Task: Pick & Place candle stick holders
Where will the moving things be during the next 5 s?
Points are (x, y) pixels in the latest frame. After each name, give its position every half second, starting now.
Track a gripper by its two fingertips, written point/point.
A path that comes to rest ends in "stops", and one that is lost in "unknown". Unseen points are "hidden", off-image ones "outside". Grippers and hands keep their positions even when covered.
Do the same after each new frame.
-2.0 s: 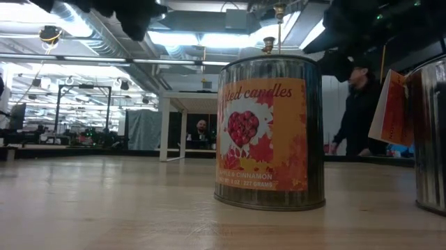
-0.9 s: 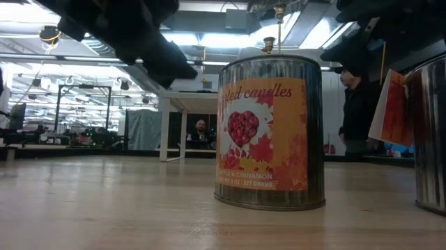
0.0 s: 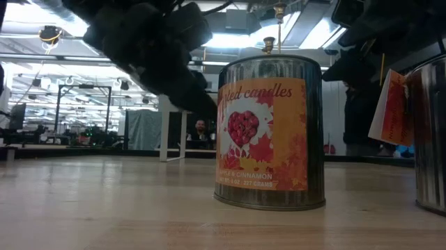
purple patterned candle holder: hidden hidden hidden hidden hidden hidden hidden (1, 163) (144, 80) (200, 58) hidden
robot's left gripper: (221, 120)/(212, 112) (203, 121)/(187, 101) (159, 67)/outside outside (94, 42)/outside outside outside outside (168, 96)/(155, 70) (209, 64)/(218, 49) (229, 87)/(238, 80)
robot's right gripper: (341, 41)/(324, 76) (341, 40)/(324, 76) (341, 42)/(323, 75) (338, 42)/(322, 76) (336, 43)/(321, 76) (336, 44)/(321, 76) (337, 44)/(321, 76) (337, 44)/(321, 76) (342, 53)/(326, 84) (335, 59)/(321, 84) (321, 68)/(313, 85)

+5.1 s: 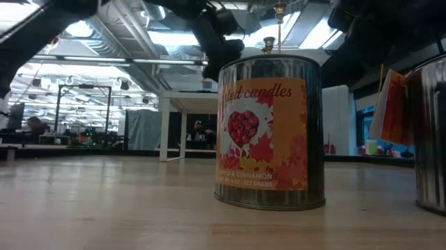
robot's left gripper: (233, 91)/(242, 84) (233, 102)/(243, 100) (234, 104)/(243, 101) (240, 101)/(250, 97) (232, 81)/(243, 78) (229, 67)/(239, 61) (232, 91)/(232, 91) (231, 105)/(231, 105) (232, 106)/(232, 106) (230, 94)/(230, 94) (211, 61)/(211, 61)

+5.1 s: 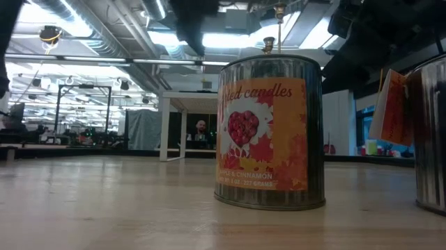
robot's left gripper: (203, 58)/(203, 58) (101, 37)/(101, 37) (61, 90)/(54, 81) (12, 95)/outside outside outside outside outside outside outside outside
robot's right gripper: (323, 74)/(317, 92) (320, 69)/(312, 85) (320, 69)/(311, 85) (341, 69)/(326, 82) (397, 55)/(362, 67) (391, 58)/(354, 64) (357, 92)/(339, 92) stops

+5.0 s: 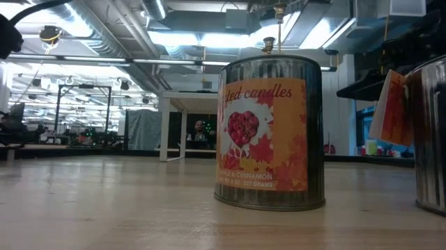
pink patterned candle holder: hidden hidden hidden (47, 106) (147, 74) (200, 78) (210, 90) (212, 90) (212, 90) hidden hidden
robot's left gripper: outside outside outside (76, 100)/(68, 85) (175, 56)/(182, 43) (203, 92)/(213, 89) (209, 100)/(221, 97) (215, 76)/(225, 72) (190, 86)/(191, 85) (210, 93)/(210, 93) (224, 97)/(224, 97)

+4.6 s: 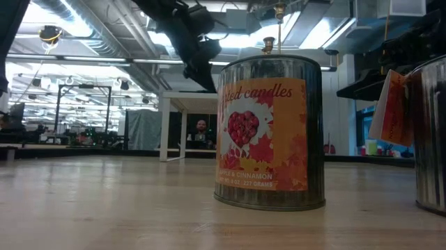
robot's left gripper: (214, 93)/(214, 93) (228, 94)/(228, 94) (218, 78)/(218, 78) (196, 37)/(196, 37) (160, 42)/(160, 42) (137, 49)/(137, 49) (132, 64)/(132, 64) (131, 69)/(131, 68) stops
robot's right gripper: (356, 94)/(338, 94) (355, 94)/(338, 94) (355, 94)/(338, 94) (354, 92)/(338, 92) (363, 63)/(340, 76) (382, 46)/(350, 72) (369, 61)/(354, 86) (429, 93)/(412, 110) outside outside outside

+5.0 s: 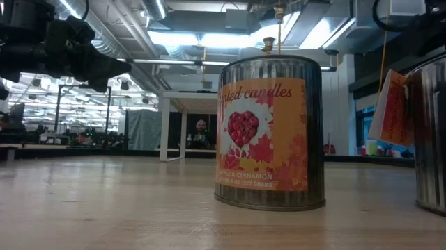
blue patterned candle holder: hidden hidden hidden hidden hidden (380, 106) hidden hidden (222, 74) (221, 82) (219, 85)
robot's right gripper: outside outside outside outside outside (439, 121)/(409, 126) (314, 86)/(305, 88) (250, 80)/(252, 73) (221, 75)/(228, 67) (220, 88)/(228, 79) (219, 89)/(229, 78)

